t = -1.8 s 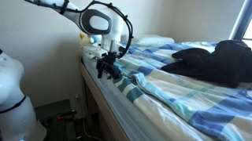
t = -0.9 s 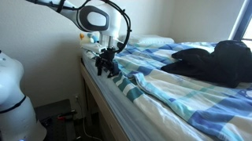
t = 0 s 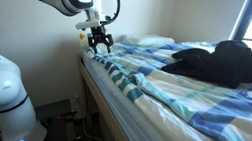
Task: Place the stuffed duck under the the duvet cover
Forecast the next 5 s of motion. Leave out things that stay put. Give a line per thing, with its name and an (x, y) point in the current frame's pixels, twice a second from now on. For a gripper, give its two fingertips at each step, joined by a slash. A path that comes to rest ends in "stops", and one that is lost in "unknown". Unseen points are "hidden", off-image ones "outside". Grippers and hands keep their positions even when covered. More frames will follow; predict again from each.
gripper: (109, 53)/(97, 54) (109, 53)/(97, 53) (106, 52)/(95, 53) (100, 46)/(88, 47) (94, 44)/(82, 44) (97, 51)/(85, 52) (100, 56)/(93, 57) (100, 55)/(99, 55) (109, 52)/(107, 52) (123, 42)/(122, 43) (135, 39)/(134, 41)

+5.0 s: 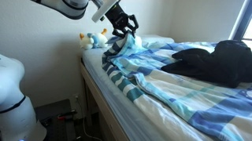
gripper: (135, 39)/(134, 41) (138, 47)/(136, 48) (139, 48)/(137, 49) (151, 48)/(149, 49) (169, 54)/(166, 55) (176, 71)/(172, 71) (180, 65)/(164, 69) (166, 35)/(147, 46) (145, 23)/(131, 34) (132, 23)/(120, 32) (132, 25)/(120, 33)

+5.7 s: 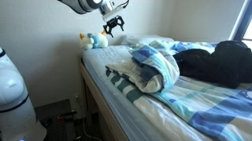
white stuffed duck with blue scarf: (94, 41) (94, 41) (94, 41) (94, 41) (94, 41) (94, 41) (94, 41) (94, 41) (95, 40) (97, 38) (100, 37)
gripper: (123, 31)/(113, 37) (112, 26)/(104, 31) (107, 26)/(100, 30) (108, 27)/(100, 31) (100, 29)/(92, 33) (93, 26)/(86, 29) (92, 30)/(84, 33) (93, 35)/(88, 37) (93, 35)/(92, 35) (97, 30)/(96, 31) (99, 28)/(98, 29)

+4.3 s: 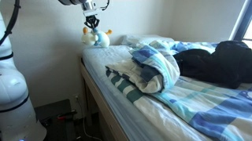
white stuffed duck with blue scarf: (96, 38) (99, 37) (101, 38) (103, 40) (106, 41) (111, 43) (114, 46) stops
gripper: (95, 32)/(95, 32) (98, 29)/(98, 29) (98, 27)/(97, 27) (98, 27)/(98, 28) (105, 31)/(104, 31) (111, 30)/(111, 30) (113, 40)/(113, 40) (113, 43)/(112, 43) (112, 38)/(107, 42) (111, 28)/(102, 35) (112, 19)/(103, 27)

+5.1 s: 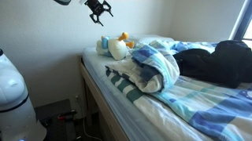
gripper: (112, 17)/(104, 26) (112, 18)/(103, 26) (117, 20)/(108, 28) (122, 16)/(111, 25) (127, 18)/(115, 28) (131, 33)/(118, 42) (136, 43)/(123, 53) (139, 44)/(126, 56) (142, 42)/(130, 54) (148, 40)/(136, 53) (141, 44)/(129, 54)

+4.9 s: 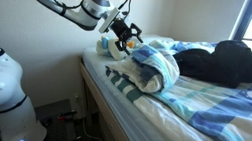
gripper: (142, 43)/(130, 54) (140, 45)/(128, 56) (143, 50)/(130, 60) (148, 49)/(135, 60) (154, 50)/(141, 61) (157, 46)/(144, 58) (161, 37)/(147, 50) (156, 49)/(143, 60) (158, 55)/(145, 64) (152, 61)/(148, 64) (144, 45)/(142, 46)

